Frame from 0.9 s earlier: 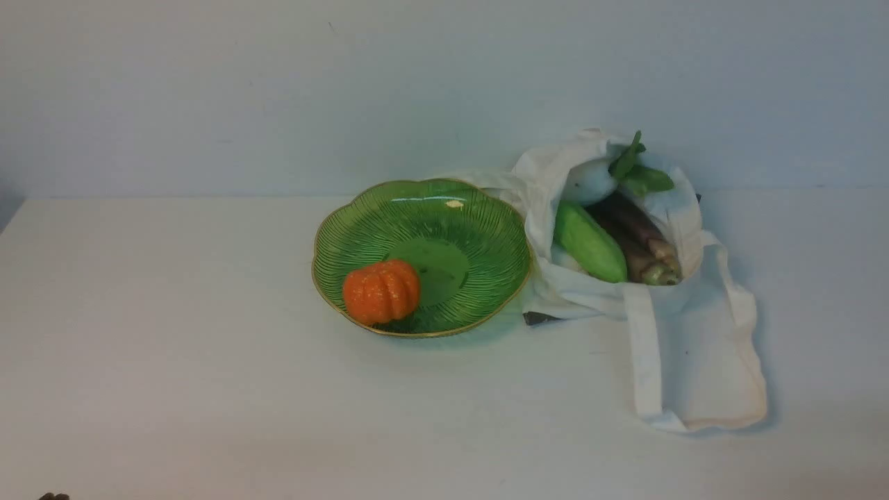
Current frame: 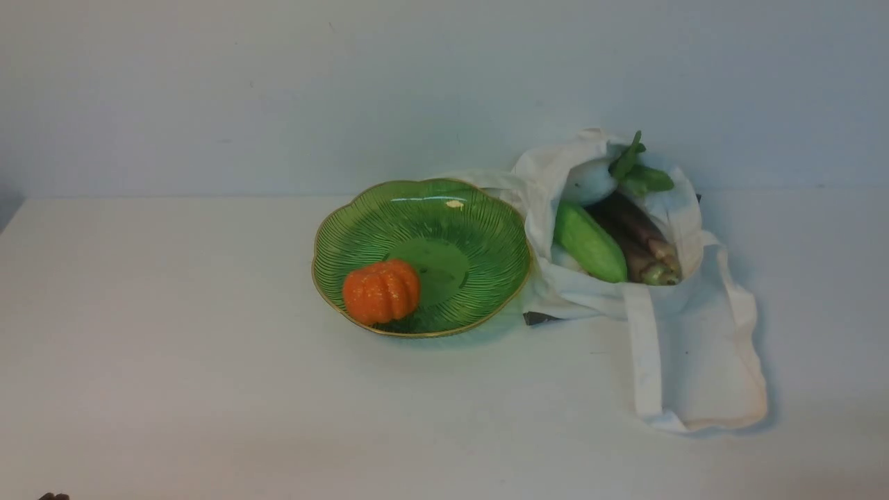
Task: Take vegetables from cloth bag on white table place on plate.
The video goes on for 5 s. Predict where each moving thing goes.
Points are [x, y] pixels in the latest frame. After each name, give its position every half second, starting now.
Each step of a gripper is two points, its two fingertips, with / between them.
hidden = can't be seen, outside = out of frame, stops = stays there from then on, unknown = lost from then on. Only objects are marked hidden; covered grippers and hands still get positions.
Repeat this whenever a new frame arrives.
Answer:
green chayote: [589, 242] [589, 242] [589, 242] [589, 242] [589, 242] [590, 243] [599, 239] [587, 204] [450, 250] [436, 264] [449, 260]
robot's right gripper: outside outside outside outside [658, 264]/[667, 263] [575, 245]/[614, 230] [586, 258]/[618, 241] [619, 217]/[658, 202] [446, 268]/[478, 253] [439, 276]/[487, 254] [466, 199]/[511, 159]

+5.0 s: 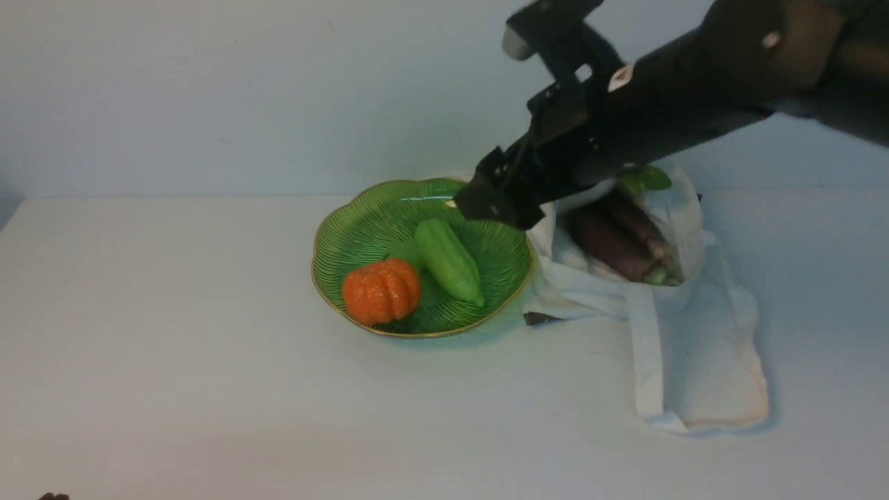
robot's right gripper: [466, 199]/[511, 159] outside outside outside outside outside outside stops

